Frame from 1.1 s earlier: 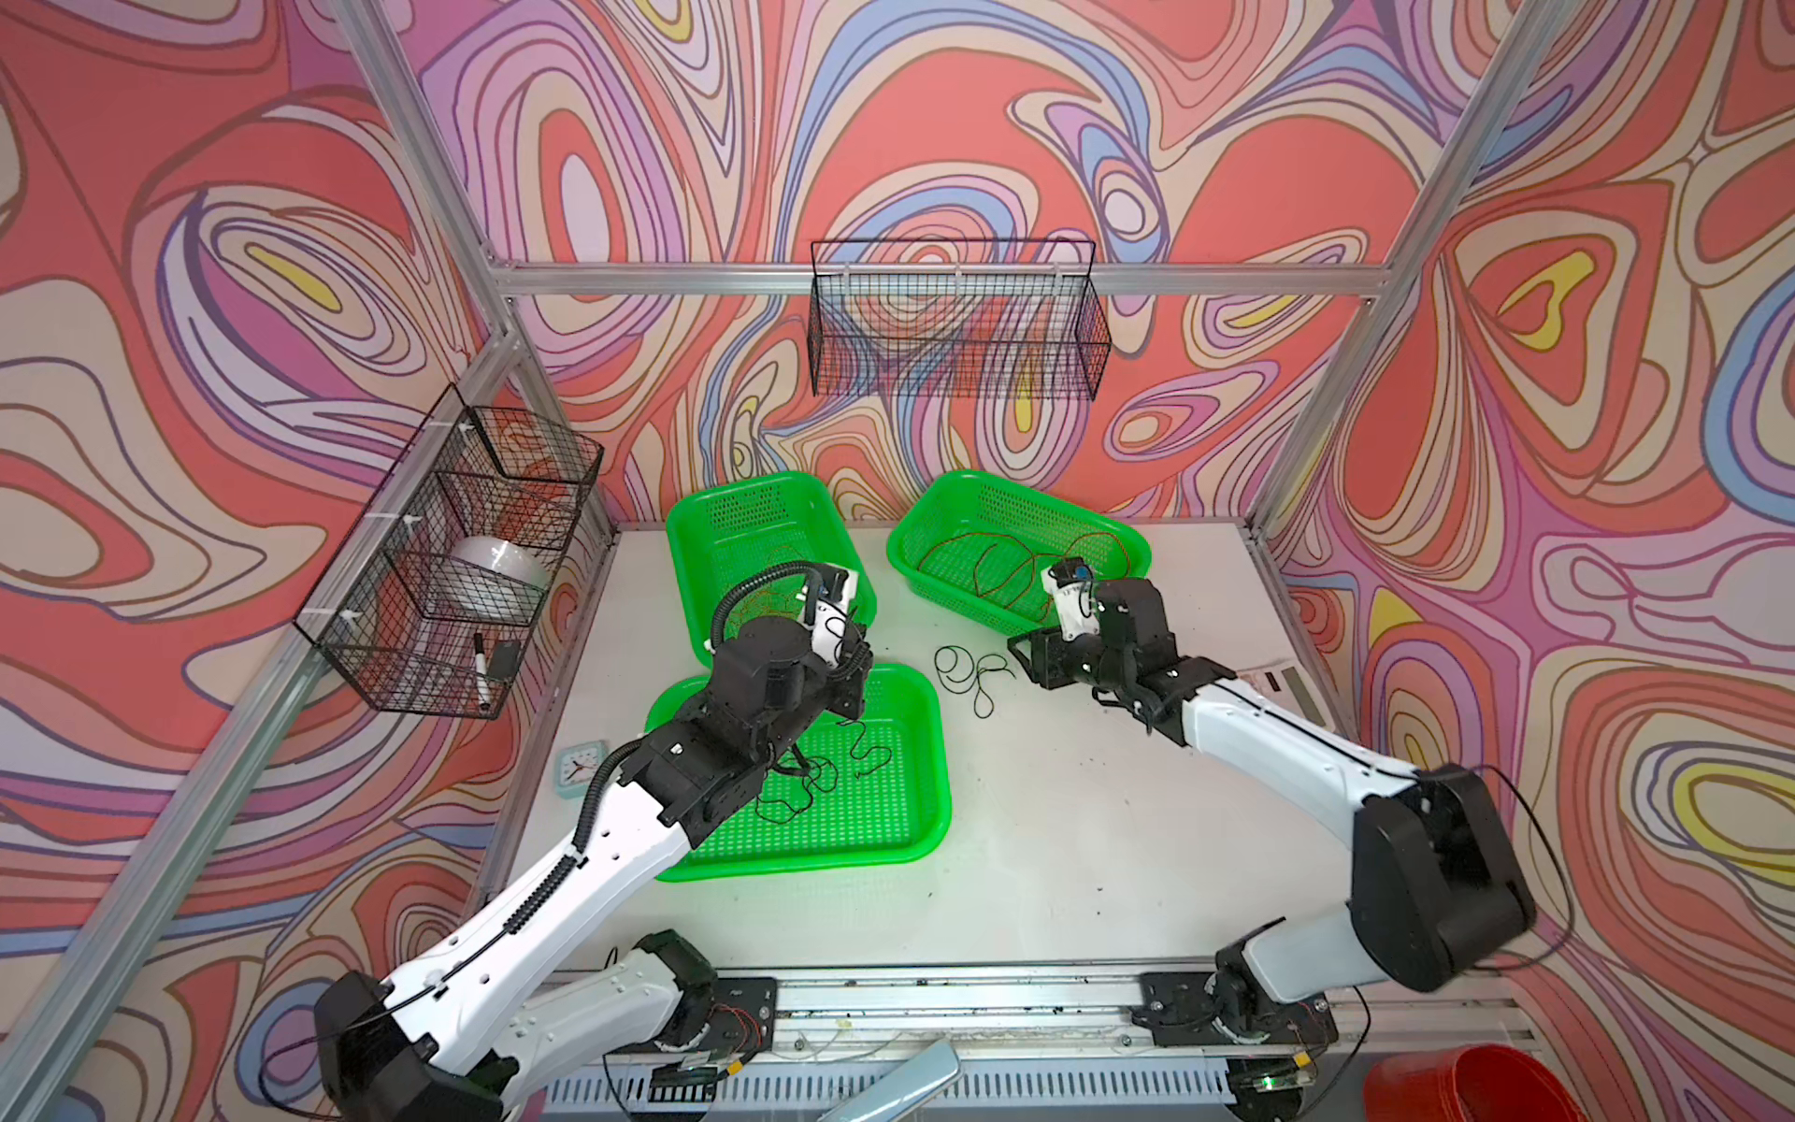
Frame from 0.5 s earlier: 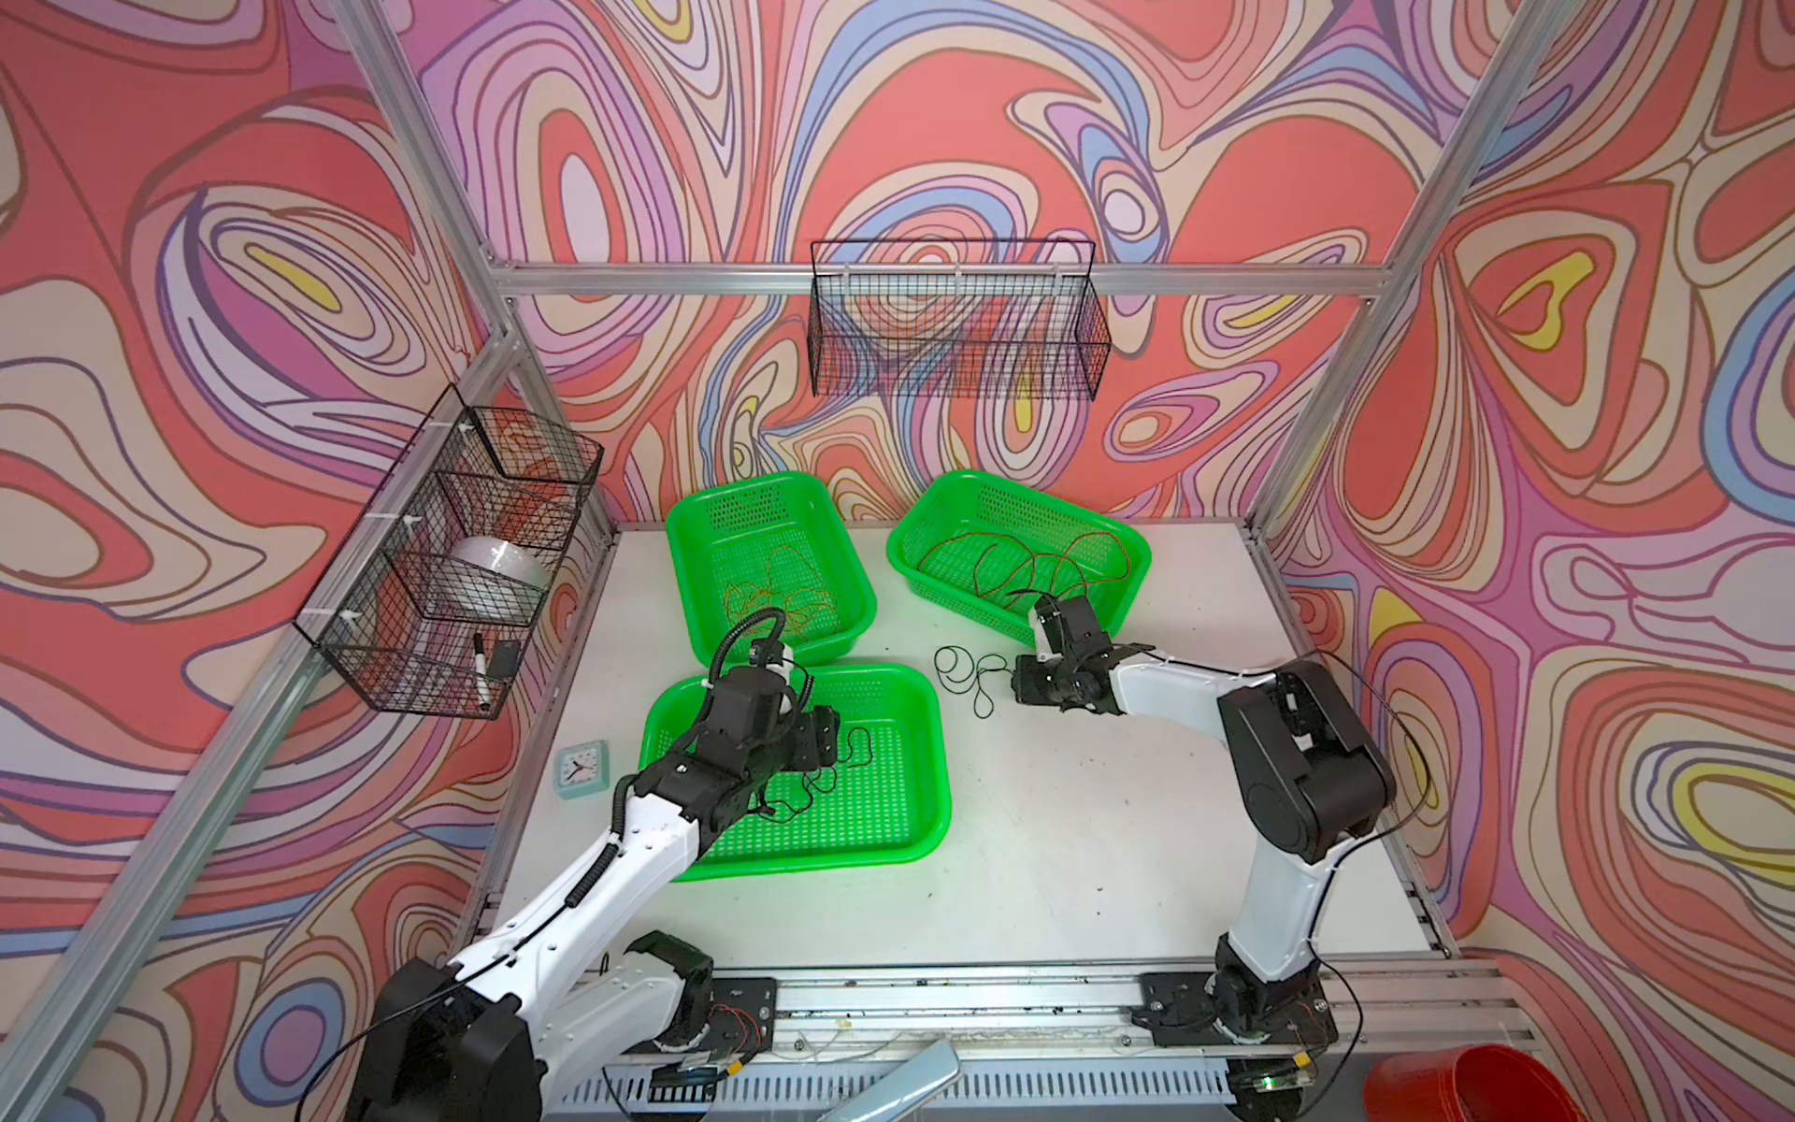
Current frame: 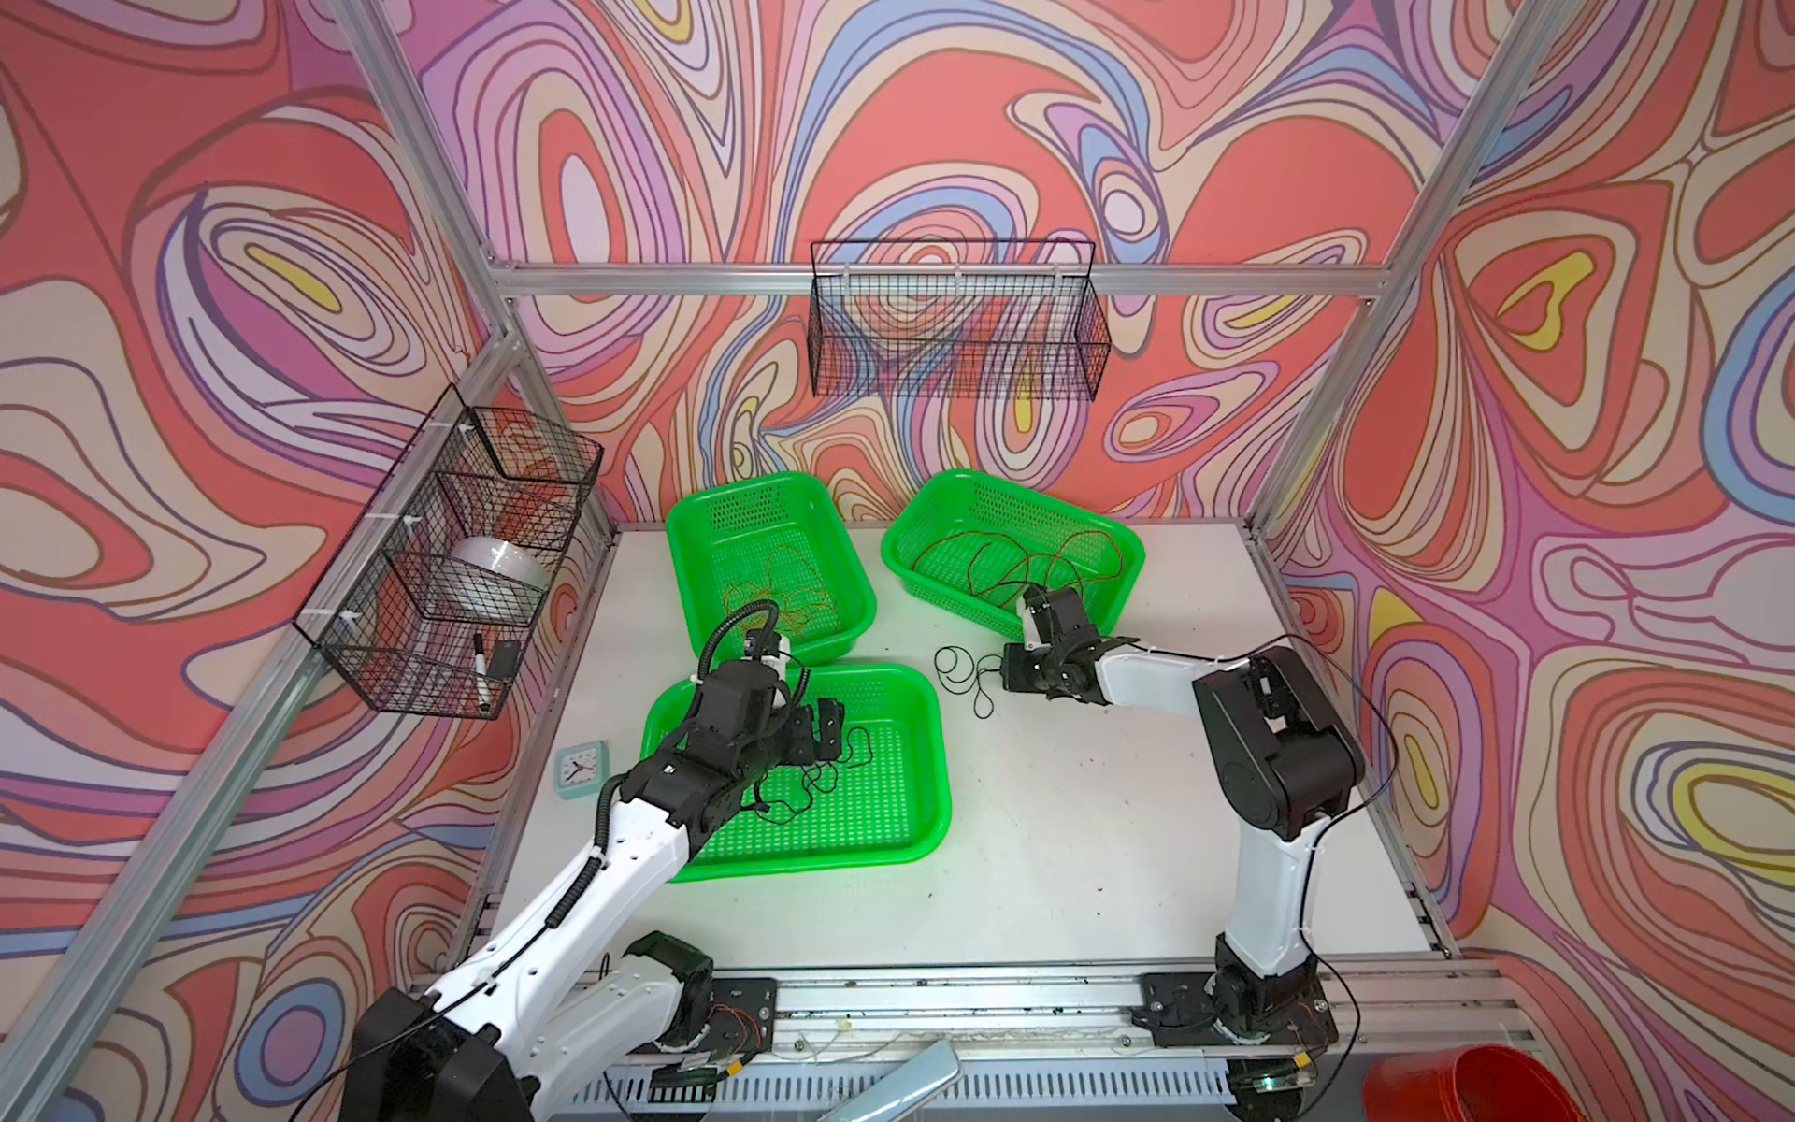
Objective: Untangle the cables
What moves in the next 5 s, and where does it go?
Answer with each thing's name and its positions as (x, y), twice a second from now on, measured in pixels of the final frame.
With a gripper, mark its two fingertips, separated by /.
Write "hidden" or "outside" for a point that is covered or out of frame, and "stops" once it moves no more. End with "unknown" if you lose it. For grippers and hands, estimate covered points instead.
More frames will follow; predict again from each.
thin black cable: (965, 676) (978, 669) (996, 669) (1010, 674) (1012, 687) (1034, 706) (1053, 704) (1040, 689) (1012, 649) (949, 645) (850, 724)
robot's left gripper: (771, 710)/(840, 709) (799, 684)/(864, 692) (934, 630)/(990, 669) (974, 595)/(1009, 623) (993, 609)/(1022, 635) (1013, 649)/(1014, 650) (977, 663)/(1009, 691) (1010, 568)/(1063, 623) (1064, 546)/(1065, 548) (936, 493)/(937, 494) (856, 686)/(857, 687)
robot's right gripper: (1001, 670)/(1009, 670) (1007, 657)/(1007, 657) (1018, 606)/(1018, 606) (1033, 625)/(1033, 625) (1032, 634)/(1032, 634) (1059, 598)/(1059, 598) (1118, 544)/(1118, 544) (1084, 542)/(1084, 542) (1073, 513)/(1077, 509) (1057, 529)/(1100, 498) (1058, 601)/(1105, 581)

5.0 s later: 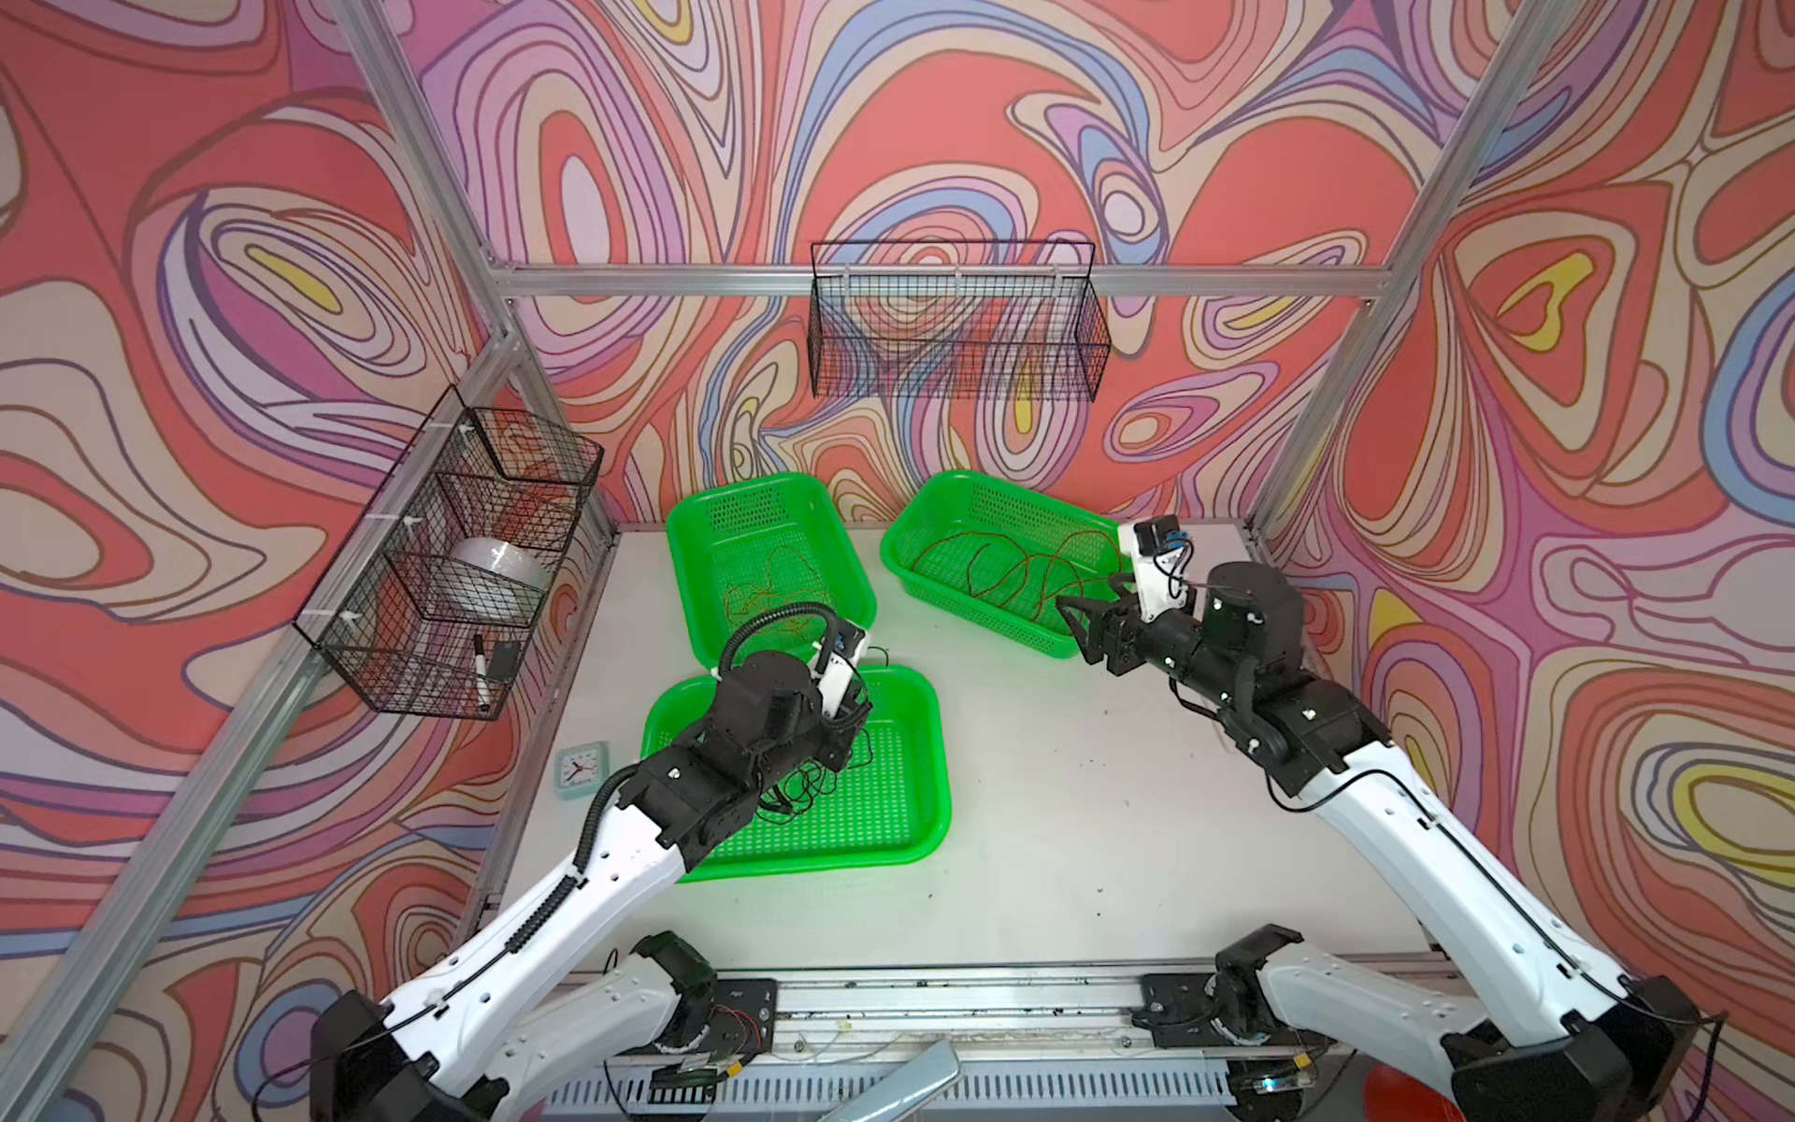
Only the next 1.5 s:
robot's left gripper: (856, 686)/(857, 687) (777, 673)/(850, 697) (680, 709)/(752, 706) (690, 698)/(758, 698)
robot's right gripper: (1058, 601)/(1105, 581) (1089, 661)/(1157, 655) (1138, 672)/(1203, 678) (1119, 653)/(1181, 652)

